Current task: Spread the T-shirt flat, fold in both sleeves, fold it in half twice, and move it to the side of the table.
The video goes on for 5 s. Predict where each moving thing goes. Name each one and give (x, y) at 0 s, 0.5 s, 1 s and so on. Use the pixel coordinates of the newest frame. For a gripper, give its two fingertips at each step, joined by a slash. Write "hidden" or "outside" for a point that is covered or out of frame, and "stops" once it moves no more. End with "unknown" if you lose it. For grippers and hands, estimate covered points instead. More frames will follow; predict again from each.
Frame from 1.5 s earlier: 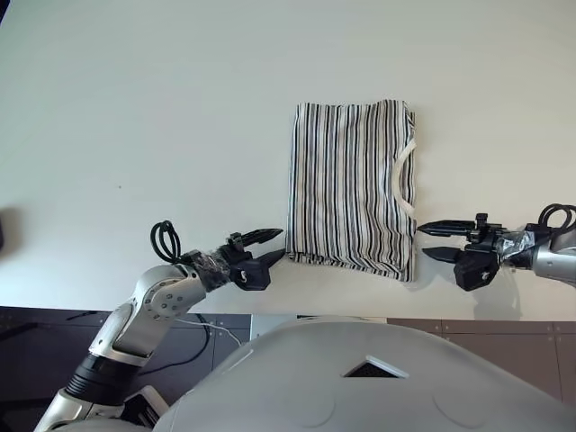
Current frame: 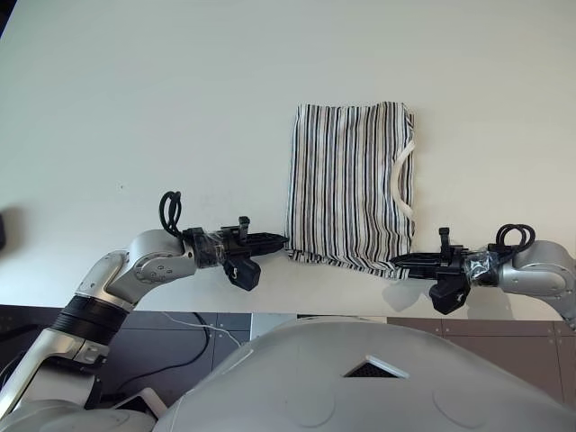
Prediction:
striped T-shirt: (351, 188) (357, 190) (362, 191) (366, 190) (367, 189) (353, 177) (340, 161) (335, 147) (335, 146) (335, 143) (370, 136)
left gripper: (289, 239)/(284, 245) (292, 252)/(288, 256) (295, 254)/(292, 261) (297, 241)/(294, 257) (322, 239)/(317, 251) (297, 200)/(294, 209) (287, 150)/(285, 157) (292, 101)/(297, 112) (275, 78)/(288, 91) (235, 56)/(251, 61) (205, 41)/(222, 40)
right gripper: (390, 260)/(395, 269) (401, 260)/(405, 271) (410, 256)/(413, 267) (415, 247)/(419, 256) (414, 247)/(419, 256) (404, 218)/(406, 228) (393, 171)/(392, 180) (388, 124)/(381, 134) (388, 120)/(373, 133) (369, 115)/(355, 124) (388, 111)/(377, 117)

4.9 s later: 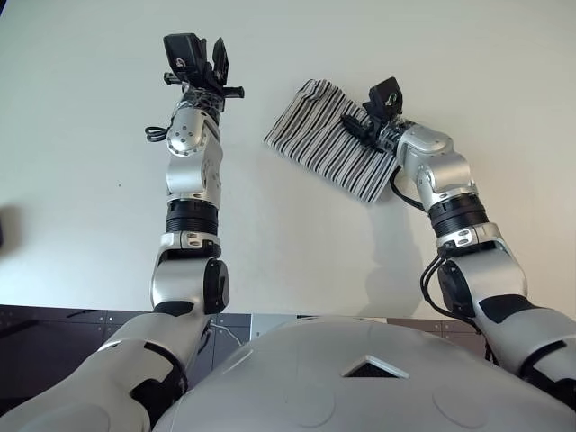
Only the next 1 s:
striped T-shirt: (335, 141) (510, 114) (515, 117)
left gripper: (203, 39)/(220, 37) (212, 52)/(229, 50) outside
right gripper: (353, 112)/(341, 117) (527, 111)/(520, 118) outside

